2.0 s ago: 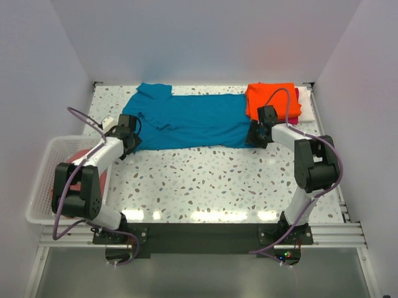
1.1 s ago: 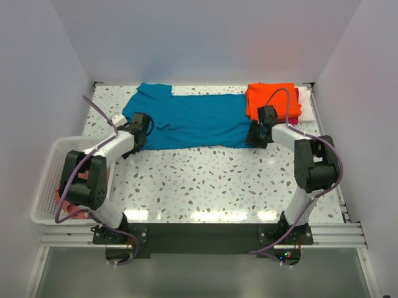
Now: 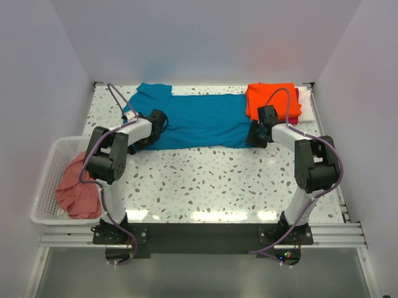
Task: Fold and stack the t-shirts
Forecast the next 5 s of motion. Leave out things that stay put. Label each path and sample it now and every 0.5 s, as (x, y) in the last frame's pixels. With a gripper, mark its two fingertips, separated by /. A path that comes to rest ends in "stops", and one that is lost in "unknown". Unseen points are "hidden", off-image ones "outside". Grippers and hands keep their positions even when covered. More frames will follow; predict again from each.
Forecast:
teal t-shirt: (187, 120) (185, 120) (184, 121) (183, 122) (183, 122) (193, 128) (199, 135) (199, 135) (199, 135) (199, 135) (195, 141)
robot's left gripper: (127, 152)/(138, 145) (133, 147)/(133, 147) (134, 150)/(134, 150) (134, 153)/(134, 153) (135, 153)/(135, 153) (136, 156)/(136, 156) (134, 168)/(140, 165) (134, 170)/(145, 164) (132, 163)/(144, 155) (135, 161)/(140, 158) (131, 164)/(131, 164)
robot's right gripper: (246, 143)/(253, 146) (250, 145)/(250, 145) (251, 144)/(251, 144) (244, 143)/(255, 147) (245, 149)/(246, 149) (262, 149)/(262, 149) (267, 167)/(267, 167) (264, 168)/(264, 168) (264, 167)/(264, 167) (263, 167)/(264, 167) (266, 170)/(266, 170)

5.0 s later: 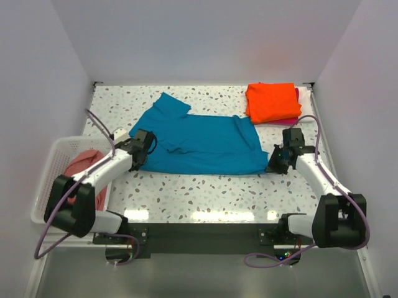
teal t-shirt: (195, 141) (195, 153) (192, 159) stops
folded orange t-shirt: (272, 102) (272, 102) (272, 102) (272, 102) (272, 102) (273, 102) (280, 101) (288, 101) stops
folded magenta t-shirt: (276, 106) (276, 106) (276, 106) (276, 106) (276, 106) (276, 106) (283, 106) (291, 106) stops
folded white t-shirt: (287, 105) (287, 105) (287, 105) (287, 105) (287, 105) (287, 105) (293, 104) (300, 104) stops
robot's left gripper: (131, 164)/(131, 164) (127, 173)/(127, 173) (126, 167)/(138, 158) (138, 128)/(151, 121) (141, 126)/(153, 120) (141, 123)/(153, 118) (142, 124)/(153, 119) (140, 122)/(152, 116) (141, 119)/(153, 115) (144, 104)/(156, 103) (152, 106)/(159, 105)
robot's right gripper: (266, 170)/(266, 170) (267, 179)/(267, 179) (260, 164)/(279, 175) (256, 133)/(267, 137) (234, 101)/(238, 102) (243, 107)/(247, 108) (254, 106)/(258, 107) (263, 104)/(268, 106) (247, 107)/(254, 109) (251, 123)/(257, 124) (253, 124)/(258, 125)

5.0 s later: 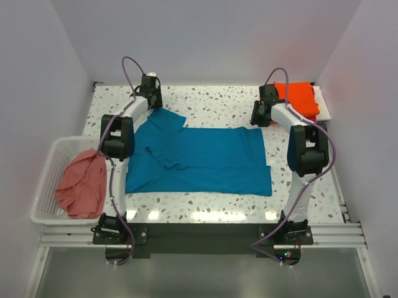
teal t-shirt: (192, 159) (192, 159) (192, 159) (192, 157) (192, 149) (192, 140) (192, 140) (192, 141) (192, 145) (192, 151) (192, 153)
robot's left gripper: (152, 106)/(159, 105) (157, 106)/(157, 106) (158, 108)/(158, 108) (159, 104)/(159, 104) (160, 80)/(160, 80) (163, 82)/(163, 82) (156, 87)/(156, 87) (148, 92)/(148, 92) (138, 98)/(138, 98) (133, 115)/(133, 115) (131, 137)/(132, 137)
robot's right gripper: (253, 124)/(258, 125) (254, 124)/(260, 126) (255, 130)/(261, 131) (257, 128)/(259, 128) (259, 123)/(259, 123) (256, 118)/(256, 118) (259, 120)/(259, 120) (263, 126)/(263, 126) (266, 130)/(266, 130) (268, 138)/(268, 138) (262, 155)/(263, 156)

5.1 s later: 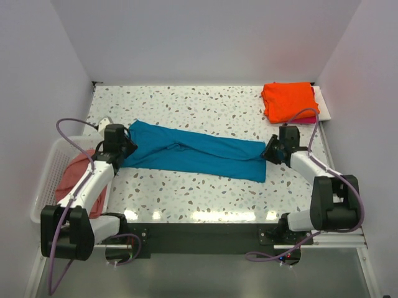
teal t-shirt: (192, 153) (192, 153) (191, 154) (185, 154) (188, 155) (190, 156) (189, 156) (180, 149) stops
robot's left gripper: (130, 147)/(134, 143) (137, 136)/(142, 132) (146, 142)/(148, 140) (159, 112)/(165, 109) (184, 98)/(197, 95) (161, 101)/(165, 99) (163, 123)/(166, 121) (164, 108)/(175, 105) (150, 110)/(157, 107) (139, 171)/(147, 166) (150, 194)/(158, 190)
robot's right gripper: (260, 155)/(264, 157) (254, 140)/(263, 143) (248, 150)/(254, 152) (225, 182)/(232, 184) (204, 168)/(218, 169) (212, 172)/(223, 171) (216, 188)/(221, 187) (203, 197)/(211, 195) (203, 194)/(210, 192) (193, 202)/(199, 200) (196, 203)/(201, 200)

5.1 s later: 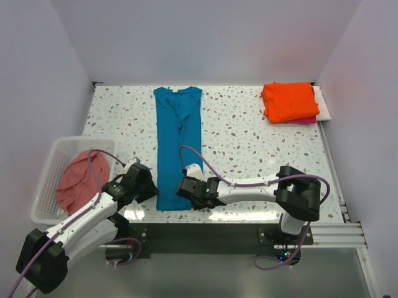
robot's left gripper: (150, 196)/(158, 192) (157, 200)/(160, 198) (160, 201)/(160, 201) (160, 202)/(160, 202) (160, 202)/(160, 202) (161, 202)/(161, 202) (161, 202)/(161, 202) (161, 202)/(161, 202) (161, 202)/(161, 202) (159, 205)/(165, 202) (167, 212)/(167, 212)
robot's right gripper: (196, 203)/(201, 200) (198, 203)/(200, 202) (204, 204)/(206, 203) (194, 200)/(201, 198) (197, 201)/(199, 200) (201, 202)/(203, 201) (200, 203)/(206, 201) (202, 203)/(203, 202) (203, 203)/(211, 201) (203, 201)/(210, 200) (207, 203)/(207, 203)

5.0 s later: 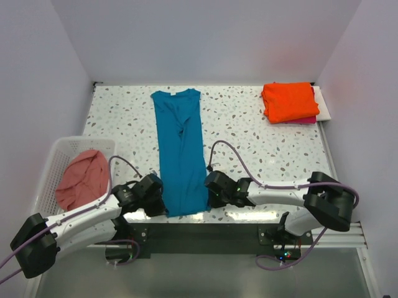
teal t-shirt: (182, 153) (182, 153) (180, 142) (180, 135) (180, 133) (180, 132) (180, 132) (180, 132) (180, 132) (180, 132) (182, 137)
robot's left gripper: (167, 213)/(167, 213) (167, 202)/(167, 202) (164, 170)/(164, 170) (164, 149)/(164, 149) (161, 140)/(162, 139) (160, 137)/(162, 136) (174, 154)/(174, 154) (177, 134)/(177, 134) (172, 124)/(175, 123) (186, 130)/(186, 130) (187, 138)/(187, 138)
robot's right gripper: (208, 204)/(208, 204) (212, 201)/(212, 201) (199, 163)/(199, 163) (202, 145)/(202, 145) (199, 135)/(201, 135) (197, 138)/(214, 137) (191, 150)/(191, 150) (191, 136)/(191, 136) (195, 134)/(196, 134) (192, 133)/(193, 133) (197, 144)/(197, 144)

